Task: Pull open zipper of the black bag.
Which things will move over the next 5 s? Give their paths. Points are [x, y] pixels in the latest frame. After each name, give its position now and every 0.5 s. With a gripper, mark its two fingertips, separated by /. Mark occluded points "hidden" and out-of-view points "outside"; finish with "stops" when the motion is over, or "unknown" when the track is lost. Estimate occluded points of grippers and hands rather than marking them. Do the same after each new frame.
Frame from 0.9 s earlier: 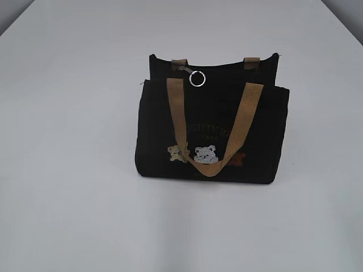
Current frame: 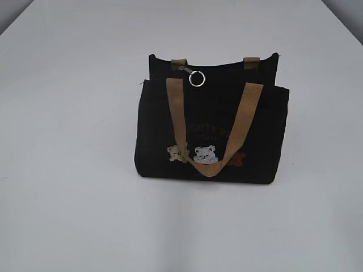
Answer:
zipper pull with metal ring: [195, 76] [195, 76] [195, 76] [196, 76] [196, 73] [212, 69] [250, 70] [264, 78] stops
robot's left gripper: outside [7, 57]/[21, 65] [122, 94]/[130, 111] [164, 108]/[166, 112] [165, 109]/[167, 111] [165, 109]/[167, 112] [166, 109]/[167, 112] [128, 119]/[141, 124] outside/[3, 113] outside outside
robot's right gripper: outside outside outside outside [216, 62]/[224, 50] [196, 76]/[197, 73] [292, 75]/[293, 74] [334, 95]/[359, 95] outside outside outside

